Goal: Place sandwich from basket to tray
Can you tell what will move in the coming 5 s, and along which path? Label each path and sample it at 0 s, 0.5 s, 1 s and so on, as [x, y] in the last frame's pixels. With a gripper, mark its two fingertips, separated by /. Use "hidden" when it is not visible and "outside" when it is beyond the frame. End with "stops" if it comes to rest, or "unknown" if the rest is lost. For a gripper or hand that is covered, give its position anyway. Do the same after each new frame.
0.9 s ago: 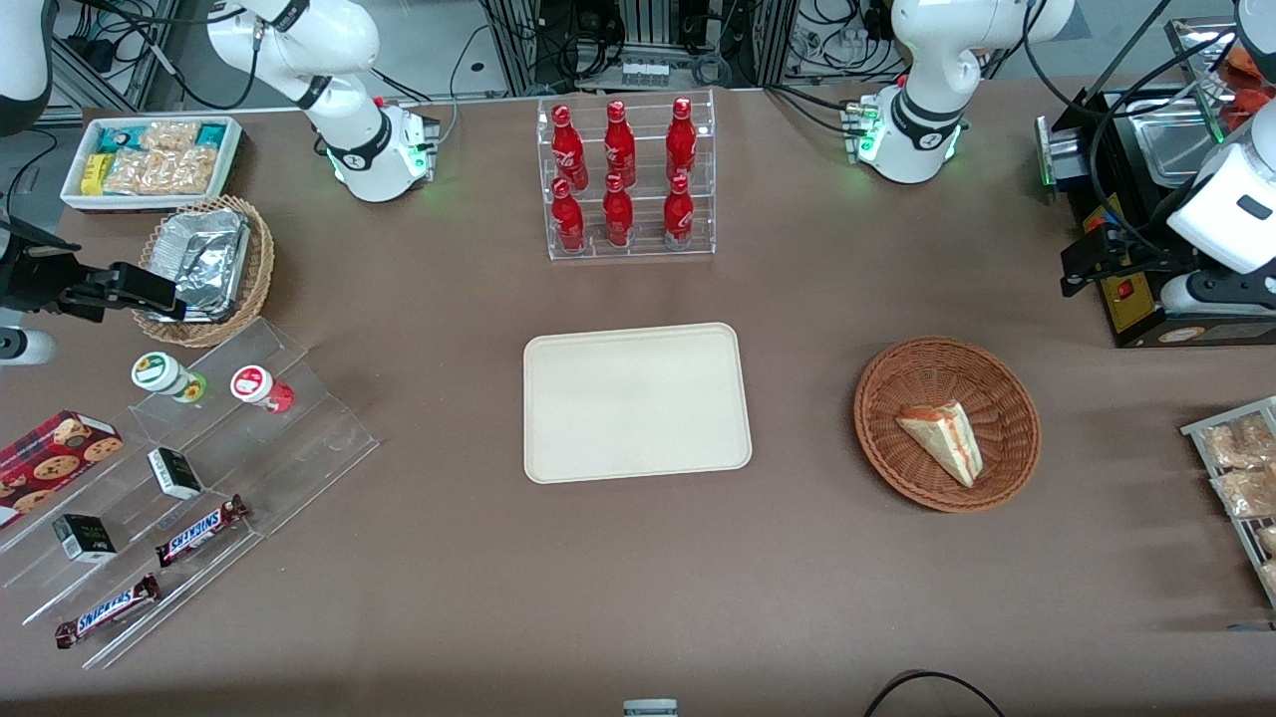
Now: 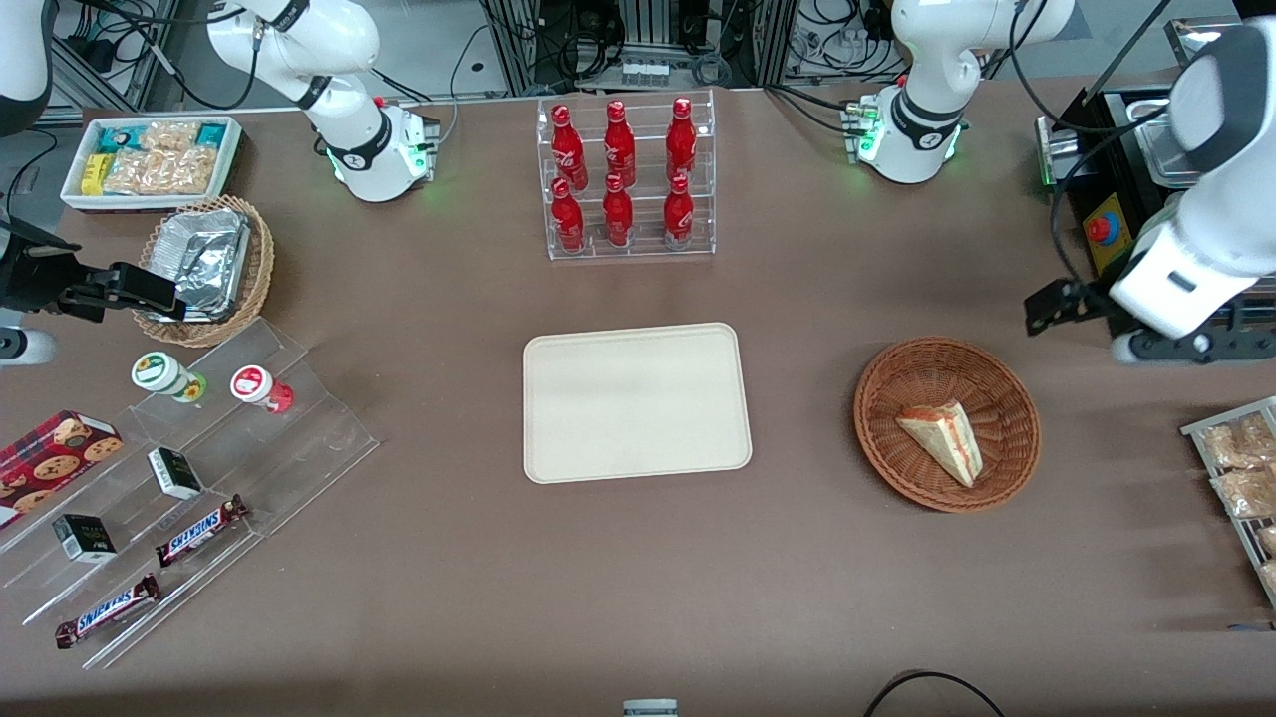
wrapped triangular sandwich: [945, 438] [945, 438] [945, 438] [945, 438] [944, 438] [942, 439] [939, 440] [906, 437] [748, 420] [678, 414] [639, 408]
gripper: [1032, 330]/[1108, 328] [965, 392]/[1024, 373] [942, 417]/[994, 396] [932, 433]/[981, 412] [927, 433]/[974, 412] [927, 436]/[962, 419] [946, 434]/[957, 429] [906, 421]/[918, 417] [737, 389]/[747, 388] [646, 386]/[655, 387] [633, 385]/[641, 385]

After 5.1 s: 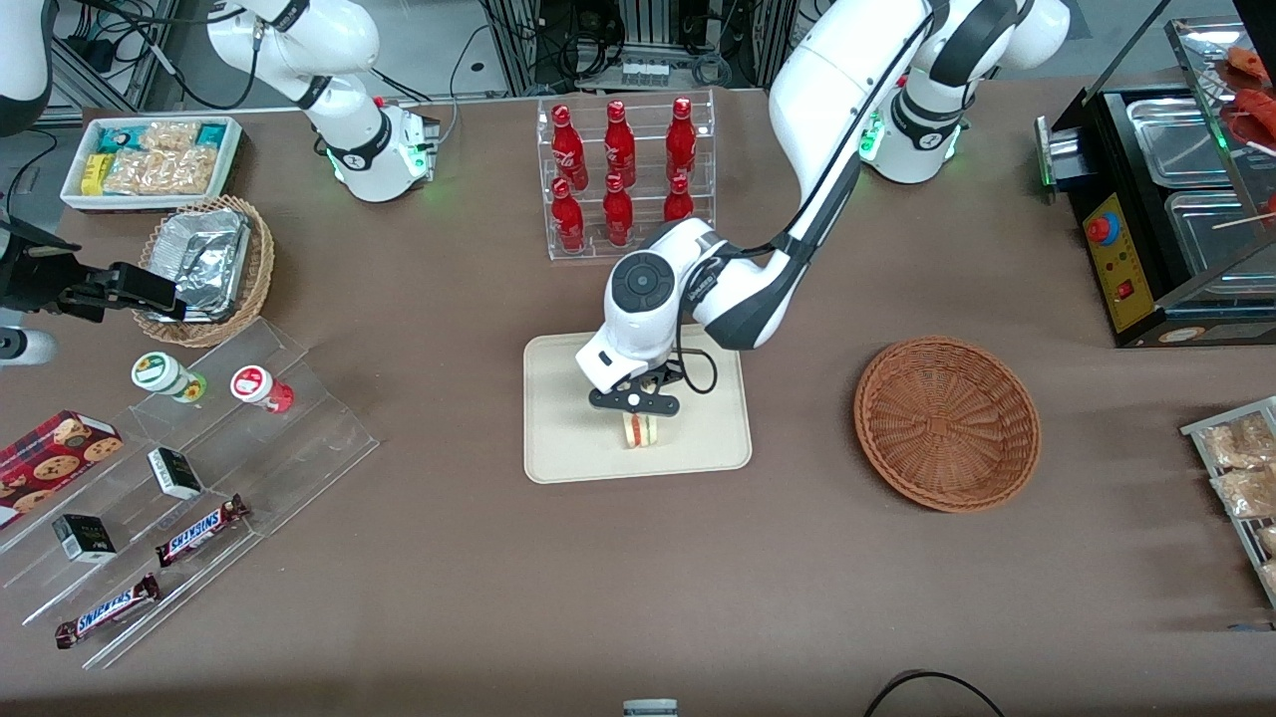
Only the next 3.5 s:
gripper: [634, 385]/[643, 386] [631, 382]/[639, 383] [611, 383]/[651, 387] [641, 377]/[701, 379] [751, 366]/[823, 358] [876, 335]/[955, 328] [998, 309]/[1081, 306] [1034, 322]/[1115, 316]

